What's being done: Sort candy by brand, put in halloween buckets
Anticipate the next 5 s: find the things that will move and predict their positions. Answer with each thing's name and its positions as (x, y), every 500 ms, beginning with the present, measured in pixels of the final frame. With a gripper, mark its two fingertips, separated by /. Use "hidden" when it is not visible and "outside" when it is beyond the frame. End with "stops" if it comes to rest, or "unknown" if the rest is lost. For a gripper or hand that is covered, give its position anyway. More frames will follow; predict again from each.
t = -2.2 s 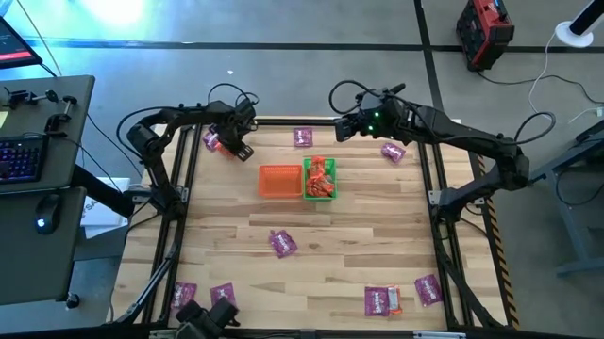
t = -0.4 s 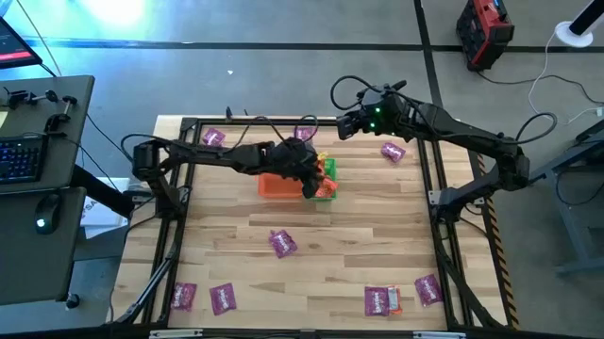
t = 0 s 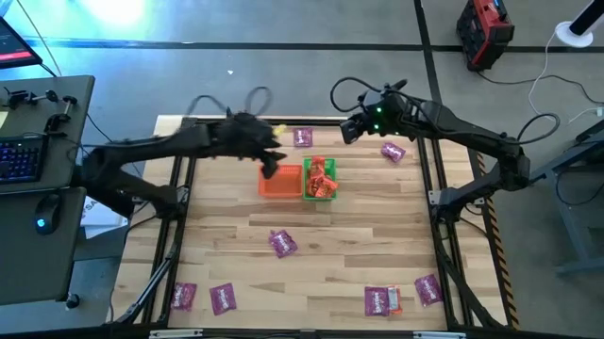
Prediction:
robot's left gripper: (281, 146)/(285, 156) (266, 210)/(264, 221) (290, 234)/(284, 243) (289, 233)/(283, 242) (291, 226)/(286, 235) (292, 225)/(287, 234) (294, 225)/(289, 234) (292, 226)/(291, 227) (290, 222)/(289, 223) (275, 231)/(271, 243) (281, 228)/(271, 239)
robot's right gripper: (343, 124)/(354, 119) (350, 164)/(360, 158) (362, 198)/(373, 190) (363, 208)/(373, 199) (354, 207)/(365, 200) (349, 206)/(360, 199) (349, 204)/(359, 197) stops

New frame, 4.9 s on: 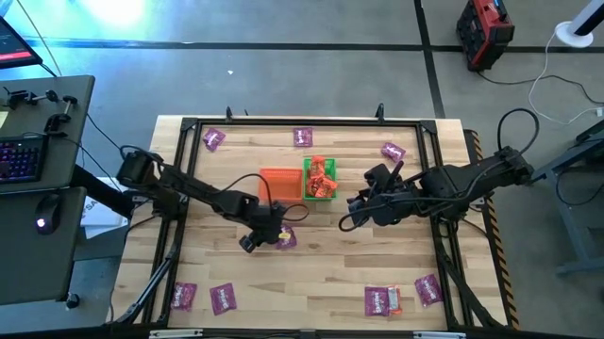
purple candy packet: (284, 236) (287, 236) (286, 228) (282, 204) (283, 187) (286, 191) stops
robot's left gripper: (281, 228)/(271, 240) (284, 224)/(277, 232) (281, 229)/(281, 229) (282, 212)/(282, 212) (273, 182)/(273, 182) (271, 176)/(272, 186) (232, 248)/(227, 263) (184, 283)/(186, 297) (190, 277)/(192, 291) (189, 282)/(193, 296) (188, 282)/(190, 290)
robot's right gripper: (349, 200)/(360, 194) (345, 201)/(356, 195) (340, 210)/(351, 204) (339, 207)/(350, 199) (336, 194)/(347, 187) (335, 194)/(346, 186) (336, 196)/(346, 187) (335, 190)/(345, 181) stops

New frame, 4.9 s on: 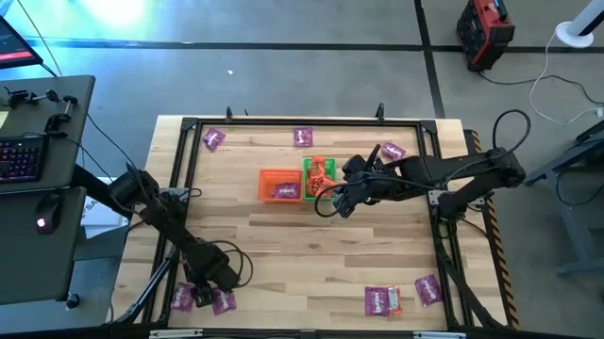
purple candy packet: (184, 297) (196, 286) (253, 231) (274, 188) (279, 184) stops
purple candy packet: (223, 299) (223, 299) (223, 299) (223, 299) (223, 299) (223, 299) (223, 299) (223, 299) (223, 299) (220, 298) (234, 268)
robot's left gripper: (188, 281)/(192, 293) (199, 279)/(199, 279) (253, 222)/(253, 222) (279, 169)/(279, 169) (277, 166)/(281, 172) (246, 222)/(250, 231) (217, 286)/(222, 294) (225, 283)/(232, 290) (226, 281)/(234, 287) (223, 284)/(230, 291) (227, 281)/(227, 281)
robot's right gripper: (335, 190)/(344, 180) (336, 190)/(345, 180) (335, 190)/(345, 180) (328, 180)/(338, 172) (327, 180)/(338, 172) (327, 182)/(338, 174) (330, 183)/(340, 173) (335, 188)/(342, 176) stops

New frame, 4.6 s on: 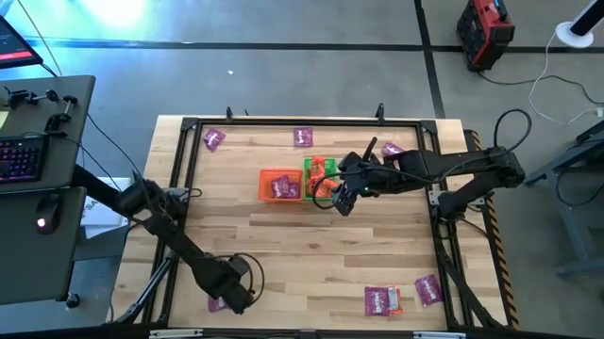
purple candy packet: (220, 298) (237, 261) (254, 224) (270, 194) (278, 186) stops
robot's left gripper: (223, 284)/(228, 290) (227, 275)/(227, 275) (245, 237)/(245, 237) (268, 180)/(268, 180) (271, 168)/(273, 170) (251, 154)/(260, 163) (219, 147)/(229, 149) (215, 139)/(215, 139) (213, 135)/(213, 135) (214, 146)/(214, 146) (231, 167)/(231, 167)
robot's right gripper: (332, 189)/(340, 179) (332, 190)/(340, 179) (332, 189)/(340, 179) (332, 186)/(341, 175) (332, 182)/(342, 173) (337, 175)/(348, 167) (339, 127)/(348, 119) (342, 112)/(351, 106) (340, 109)/(350, 105) (338, 113)/(347, 109) (337, 118)/(346, 113)

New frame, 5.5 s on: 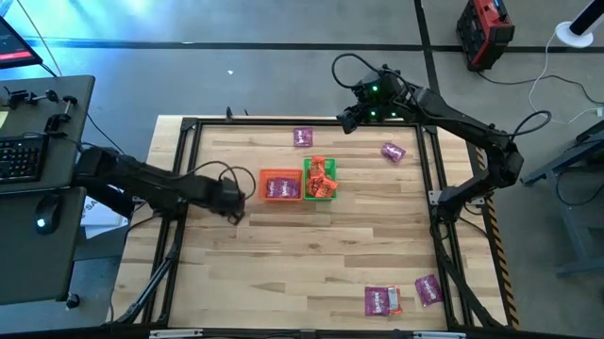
purple candy packet: hidden (237, 207) (236, 208) (234, 210) (235, 211) (235, 212) (235, 212) (235, 212) (237, 209) (249, 193) (261, 178)
robot's left gripper: (227, 207)/(227, 207) (233, 208)/(234, 208) (239, 194)/(241, 205) (244, 195)/(242, 208) (243, 200)/(243, 202) (242, 186)/(242, 186) (226, 201)/(229, 206) (225, 198)/(234, 205) (225, 200)/(232, 205) (237, 197)/(237, 197) (243, 164)/(243, 164)
robot's right gripper: (337, 118)/(346, 112) (336, 116)/(345, 111) (335, 119)/(344, 114) (330, 128)/(339, 121) stops

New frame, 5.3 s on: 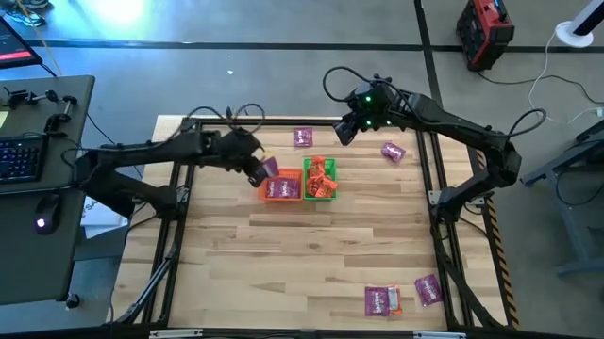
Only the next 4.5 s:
purple candy packet: (268, 169) (280, 179) (284, 180) stops
robot's left gripper: (261, 163)/(261, 163) (275, 181)/(276, 182) (275, 152)/(282, 160) (291, 127)/(299, 132) (291, 142)/(298, 147) (296, 133)/(299, 136) (302, 139)/(302, 139) (313, 132)/(313, 132) (305, 137)/(305, 137) (280, 153)/(280, 153)

